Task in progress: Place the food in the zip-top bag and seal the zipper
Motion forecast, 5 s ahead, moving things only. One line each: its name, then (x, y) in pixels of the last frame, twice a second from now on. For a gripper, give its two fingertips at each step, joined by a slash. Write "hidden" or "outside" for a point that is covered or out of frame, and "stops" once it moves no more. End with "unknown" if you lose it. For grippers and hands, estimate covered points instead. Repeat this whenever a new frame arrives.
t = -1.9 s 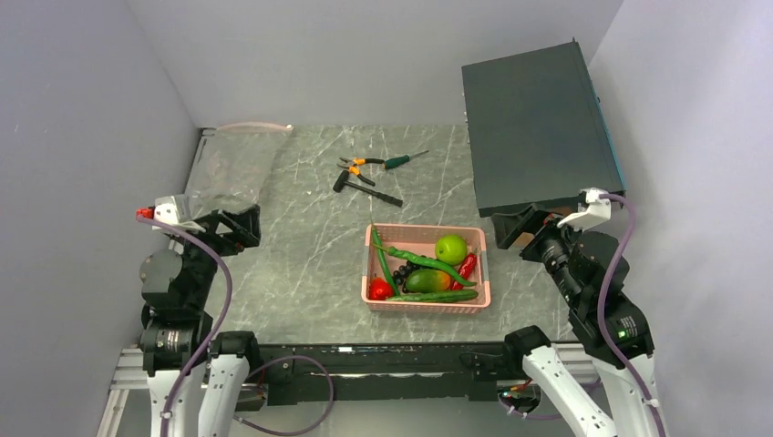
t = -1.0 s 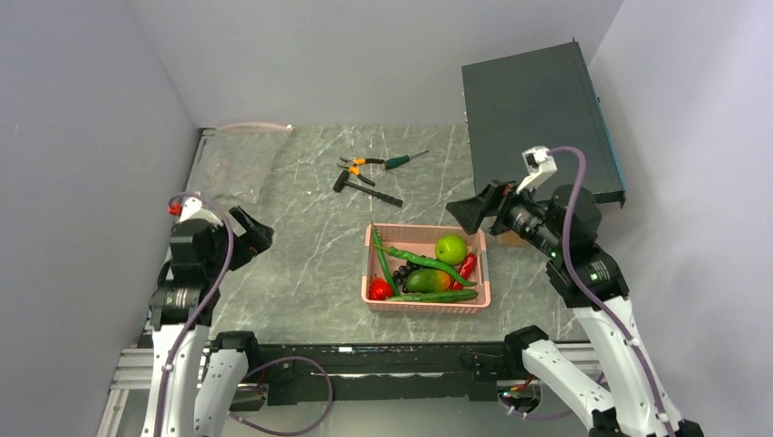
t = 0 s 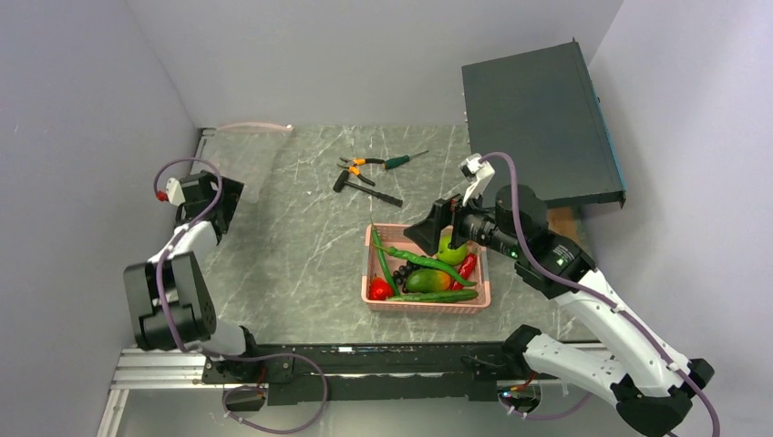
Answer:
clear zip-top bag: (237, 167) (245, 177) (253, 194) (252, 225) (252, 235) (252, 236) (260, 270) (267, 275) (272, 276) stops
robot's left gripper: (228, 214)/(239, 185) (240, 197)/(241, 197) (242, 213)/(242, 213) (223, 245)/(231, 242) (226, 228)/(254, 222) (253, 209)/(282, 207) (275, 255)/(302, 247) (274, 258)/(301, 249) (250, 275)/(279, 256) stops
robot's right gripper: (405, 230)/(433, 214) (410, 233)/(438, 217) (404, 238)/(432, 223) (386, 247)/(412, 231) (379, 253)/(404, 235) (381, 255)/(405, 237) (380, 243)/(408, 227) (353, 258)/(379, 240) (311, 234)/(336, 221) (297, 243)/(319, 229) (289, 245)/(308, 232)

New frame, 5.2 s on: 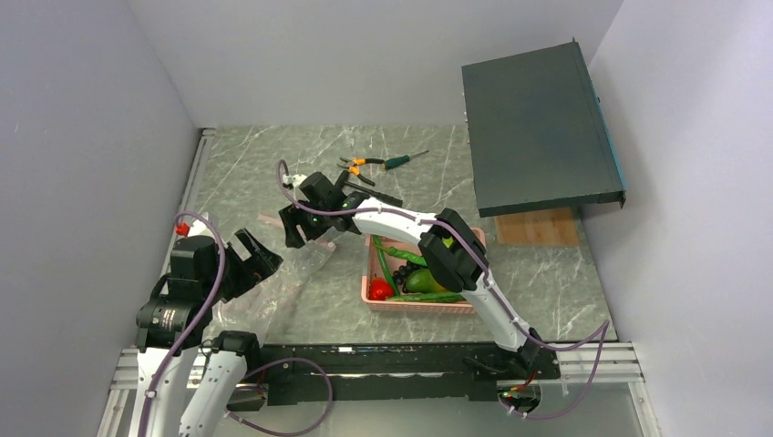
clear zip-top bag: (273, 276) (272, 276) (276, 266) (276, 249) (271, 248) (265, 245) (250, 244) (255, 261) (274, 270) stops
robot's left gripper: (250, 277)/(279, 258) (251, 276)/(280, 257) (253, 270)/(280, 251) (271, 242)/(289, 223) (275, 232)/(289, 217) (275, 237)/(288, 227) (259, 227)/(259, 227) (268, 249)/(268, 249) (293, 259)/(293, 259) stops
robot's right gripper: (288, 246)/(305, 234) (289, 247)/(296, 243) (303, 240)/(303, 240) (309, 233)/(309, 233) (299, 240)/(299, 240) (290, 244)/(290, 244) (276, 258)/(289, 240) (347, 234)/(365, 218) (388, 252)/(407, 239) (386, 246)/(399, 235) (389, 258)/(399, 247)

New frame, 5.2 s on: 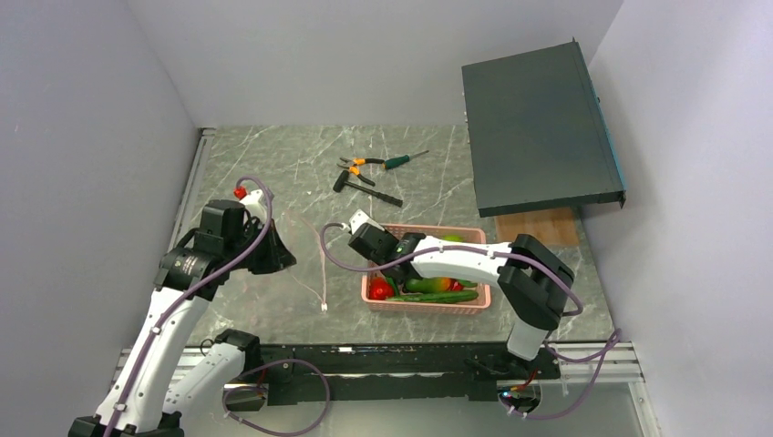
clear zip-top bag: (279, 270) (279, 270) (283, 270) (287, 269) (291, 266) stops
curved green chili pepper: (431, 268) (428, 273) (386, 256) (344, 239) (320, 240) (317, 264) (315, 279) (314, 277) (313, 275) (312, 272) (306, 265)
robot's left gripper: (294, 260)/(294, 260) (294, 261)/(294, 261) (295, 261)/(295, 261) (297, 260)/(297, 260) (298, 253)/(298, 253) (297, 244)/(297, 244) (297, 244)/(297, 244) stops
robot's right gripper: (394, 254)/(398, 249) (403, 215)/(406, 213) (378, 195)/(381, 193) (335, 191)/(337, 188) (311, 220)/(313, 216) (310, 240)/(318, 226) (307, 231)/(327, 212) (374, 214)/(395, 204) (378, 239)/(393, 233) (373, 244)/(383, 240) (380, 242)/(381, 242)

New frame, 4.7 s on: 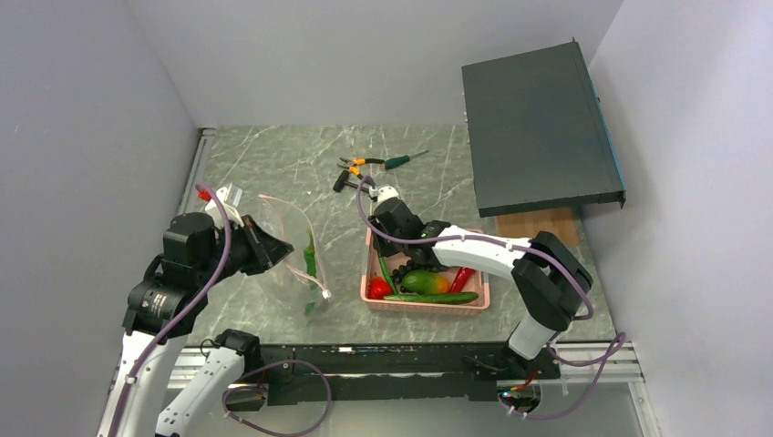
curved green chili pepper: (310, 270) (303, 261) (303, 261) (303, 261) (303, 261) (300, 263) (291, 270) (290, 273) stops
slender green chili pepper: (383, 260) (390, 243) (378, 192) (318, 210) (296, 223) (298, 248) (302, 303) stops
robot's right gripper: (376, 245)/(381, 243) (384, 224)/(385, 223) (379, 177)/(379, 177) (317, 199)/(317, 198) (285, 222)/(285, 221) (291, 224)/(293, 221) (303, 237)/(316, 221) (356, 229)/(373, 215) (412, 243)/(430, 236) (414, 277)/(438, 268) (394, 301)/(413, 283)

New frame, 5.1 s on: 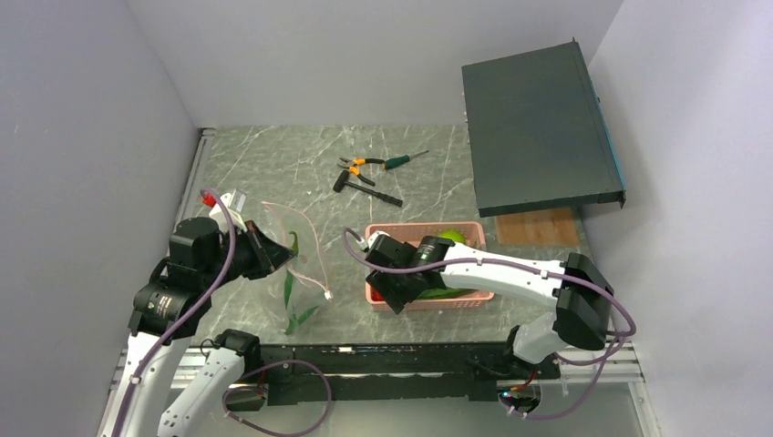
green cucumber: (436, 292) (436, 291) (437, 292) (437, 293) (436, 293) (436, 293) (436, 293) (435, 293) (432, 292) (414, 265) (373, 232)
robot's right gripper: (396, 304)/(414, 286) (395, 298)/(413, 281) (399, 295)/(412, 283) (386, 286)/(399, 274) (393, 266)/(407, 259) (429, 264)/(456, 268) (460, 268)/(480, 283) (457, 276)/(475, 292) (461, 279)/(466, 283) (453, 246)/(459, 250) (397, 184)/(403, 181)

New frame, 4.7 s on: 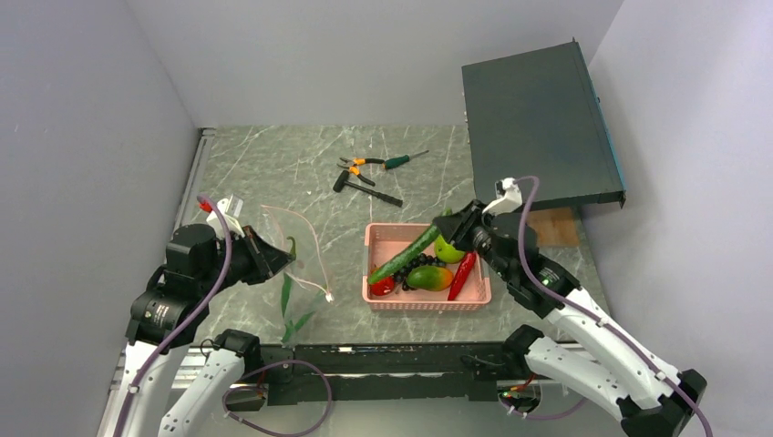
green cucumber: (406, 254) (354, 224) (322, 240) (312, 270) (306, 296) stops
robot's right gripper: (437, 219)/(443, 220) (370, 179)/(376, 174) (320, 206)/(327, 197) (296, 229)/(308, 212) (288, 237)/(314, 206) (360, 200)/(392, 182) (395, 230)/(426, 221) (410, 265)/(443, 251) (409, 288)/(439, 269) (414, 281)/(438, 264) (413, 255)/(419, 252)

